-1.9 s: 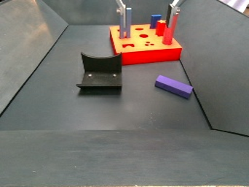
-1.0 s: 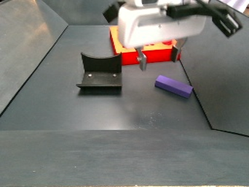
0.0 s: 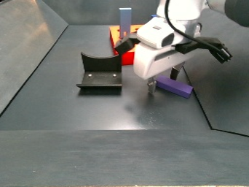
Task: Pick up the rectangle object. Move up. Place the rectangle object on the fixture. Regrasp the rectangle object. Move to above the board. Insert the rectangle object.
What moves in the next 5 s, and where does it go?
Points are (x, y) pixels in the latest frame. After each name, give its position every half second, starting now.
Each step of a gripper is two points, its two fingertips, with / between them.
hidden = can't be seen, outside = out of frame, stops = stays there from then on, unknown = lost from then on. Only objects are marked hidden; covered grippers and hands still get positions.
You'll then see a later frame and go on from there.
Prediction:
purple rectangular block: (174, 87) (171, 88) (171, 88) (170, 87) (172, 77) (176, 64) (182, 41) (172, 32) (149, 28) (131, 29) (112, 24)
gripper: (153, 91)/(171, 81) (159, 88)/(167, 84) (159, 86)/(167, 82) (157, 88)/(165, 84) (159, 77)/(168, 72) (161, 63)/(170, 59) (166, 43)/(175, 39) (159, 28)/(171, 26) (137, 27)/(150, 28) (119, 27)/(132, 28) (103, 22)/(116, 24)

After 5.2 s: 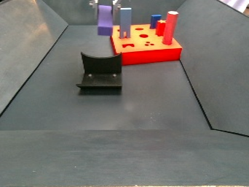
purple rectangular block: (105, 20) (99, 23) (100, 23) (101, 40) (101, 61) (101, 67) stops
gripper: (97, 18)/(111, 20) (92, 18)/(107, 18) (92, 17)/(107, 17) (94, 34)/(108, 34) (94, 58)/(107, 58) (94, 62)/(106, 61) (85, 55)/(113, 55) (81, 36)/(112, 36) (80, 13)/(112, 12) (82, 6)/(114, 3) (82, 8)/(114, 4)

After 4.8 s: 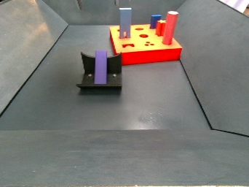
purple rectangular block: (101, 67) (101, 67) (101, 67) (101, 67) (101, 67) (101, 67) (101, 67) (101, 66) (102, 66) (104, 53) (106, 31)
gripper: (81, 7)/(114, 4) (81, 9)/(114, 5) (81, 8)/(115, 5) (81, 6)/(116, 4) (81, 6)/(116, 3) (86, 31)/(118, 28) (88, 52)/(117, 50) (88, 64)/(116, 61) (94, 66)/(112, 64) (99, 52)/(111, 51) (100, 31)/(114, 31)

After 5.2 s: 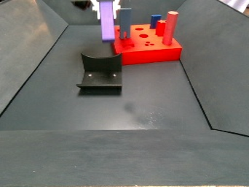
purple rectangular block: (107, 21) (109, 4) hidden hidden hidden hidden hidden (124, 0) (124, 8) (123, 17) (122, 23)
gripper: (101, 22)/(115, 22) outside outside outside outside outside outside outside (118, 10)/(127, 10) (117, 15)/(126, 15) (116, 24)/(125, 24)

